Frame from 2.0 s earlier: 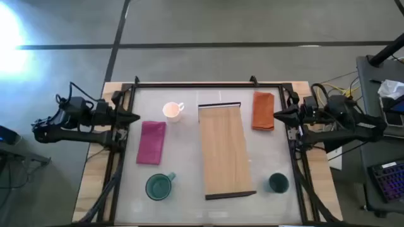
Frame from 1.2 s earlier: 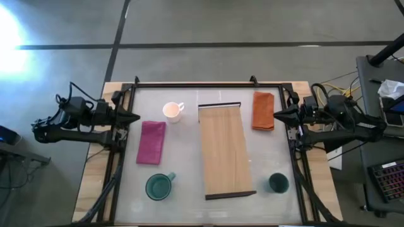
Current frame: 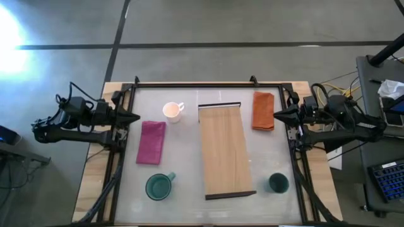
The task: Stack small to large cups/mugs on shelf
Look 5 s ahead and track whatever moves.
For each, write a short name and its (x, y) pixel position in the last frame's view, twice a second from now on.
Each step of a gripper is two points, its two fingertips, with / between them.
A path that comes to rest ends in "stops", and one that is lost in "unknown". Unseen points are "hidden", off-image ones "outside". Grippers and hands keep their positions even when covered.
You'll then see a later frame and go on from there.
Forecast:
robot's left gripper: (143, 117)/(143, 117) (143, 117)/(143, 117) (143, 117)/(143, 117) (143, 117)/(143, 117) (143, 117)/(143, 117) (136, 109)/(136, 109) (118, 89)/(118, 89) (149, 89)/(149, 89) (168, 83)/(172, 86) (168, 89)/(172, 94) (171, 98)/(174, 102)
robot's right gripper: (273, 116)/(273, 115) (273, 116)/(273, 115) (274, 114)/(274, 113) (275, 104)/(275, 103) (264, 92)/(264, 91) (264, 77)/(264, 76) (247, 77)/(247, 76) (242, 77)/(242, 76) (249, 79)/(254, 74) (254, 86)/(259, 81) (251, 90)/(257, 87)

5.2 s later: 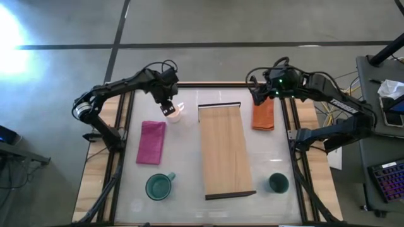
white mug: (172, 112) (173, 112) (173, 112) (183, 110) (195, 107) (207, 104) (215, 113) (219, 119) (221, 118) (219, 118) (217, 117)
robot's left gripper: (170, 101)/(172, 106) (171, 97)/(173, 102) (172, 98)/(174, 103) (174, 101)/(174, 103) (175, 97)/(175, 97) (203, 90)/(203, 90) (217, 100)/(217, 100) (220, 109)/(220, 109) (223, 108)/(223, 111) (218, 100)/(218, 106) (214, 101)/(215, 107)
robot's right gripper: (250, 92)/(256, 88) (247, 95)/(253, 91) (247, 94)/(253, 90) (247, 93)/(253, 90) (248, 95)/(254, 91) (252, 98)/(258, 94) (264, 97)/(270, 94) (247, 106)/(252, 104) (244, 107)/(248, 105) (243, 107)/(247, 105) (237, 107)/(241, 105)

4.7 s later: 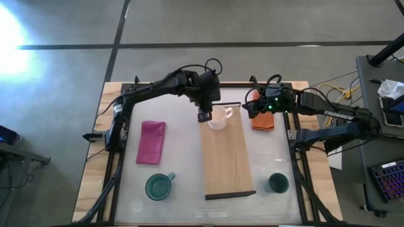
robot's left gripper: (213, 103)/(214, 109) (216, 99)/(217, 105) (204, 95)/(206, 101) (208, 106)/(210, 112) (209, 110)/(210, 116) (212, 114)/(213, 120) (205, 109)/(206, 115) (195, 115)/(196, 121) (170, 141)/(171, 147) (155, 168)/(155, 174) (158, 177)/(159, 183)
robot's right gripper: (242, 106)/(246, 103) (235, 107)/(240, 104) (233, 106)/(238, 103) (230, 107)/(234, 105) (230, 109)/(234, 106) (231, 109)/(235, 107) (236, 102)/(241, 99) (264, 115)/(269, 112) (266, 124)/(271, 121) stops

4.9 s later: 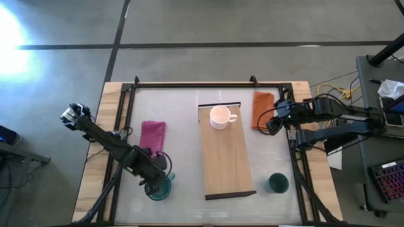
large teal mug: (159, 187) (159, 187) (161, 183) (175, 160) (198, 151) (216, 144) (221, 143) (223, 143) (224, 142) (226, 140) (227, 139)
robot's left gripper: (158, 177)/(159, 183) (160, 176)/(162, 182) (164, 175)/(164, 176) (175, 150)/(175, 150) (203, 131)/(203, 131) (218, 130)/(218, 130) (225, 131)/(225, 132) (230, 130)/(229, 131) (229, 128)/(229, 130) stops
robot's right gripper: (266, 124)/(271, 120) (266, 123)/(271, 120) (266, 123)/(271, 120) (266, 124)/(271, 120) (256, 126)/(260, 123) (247, 125)/(248, 123) (243, 126)/(244, 126) (242, 125)/(242, 125) (243, 126)/(243, 125) stops

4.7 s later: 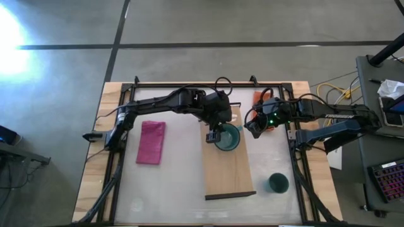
large teal mug: (227, 138) (227, 139) (226, 141) (225, 142) (227, 144) (229, 145) (229, 145) (225, 147) stops
robot's left gripper: (228, 123)/(227, 130) (228, 127)/(227, 131) (214, 118)/(215, 123) (206, 133)/(207, 137) (215, 140)/(216, 143) (214, 135)/(215, 138) (209, 136)/(210, 140) (207, 143)/(208, 146) (211, 145)/(212, 149) (212, 138)/(213, 141) (205, 133)/(206, 137)
robot's right gripper: (244, 126)/(245, 126) (246, 126)/(246, 126) (240, 125)/(241, 125) (235, 124)/(235, 124) (239, 132)/(239, 131) (239, 135)/(240, 134) (235, 135)/(236, 134) (230, 137)/(230, 136) (239, 129)/(239, 128) (240, 137)/(240, 137) (241, 142)/(241, 141)

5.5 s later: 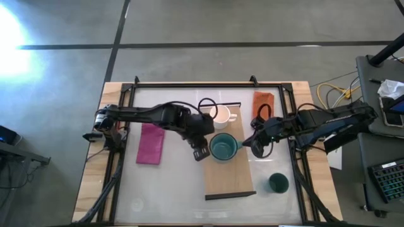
robot's left gripper: (209, 142)/(210, 146) (211, 142)/(212, 145) (206, 135)/(207, 139) (207, 133)/(208, 137) (211, 132)/(212, 136) (212, 129)/(213, 133) (197, 123)/(197, 127) (189, 123)/(190, 126) stops
robot's right gripper: (243, 144)/(243, 143) (243, 144)/(243, 144) (246, 147)/(246, 146) (237, 154)/(238, 153) (235, 151)/(235, 150) (239, 149)/(239, 149) (265, 151)/(266, 151) (277, 171)/(280, 169) (284, 178)/(289, 175) (281, 181)/(286, 178) (282, 180)/(285, 178)

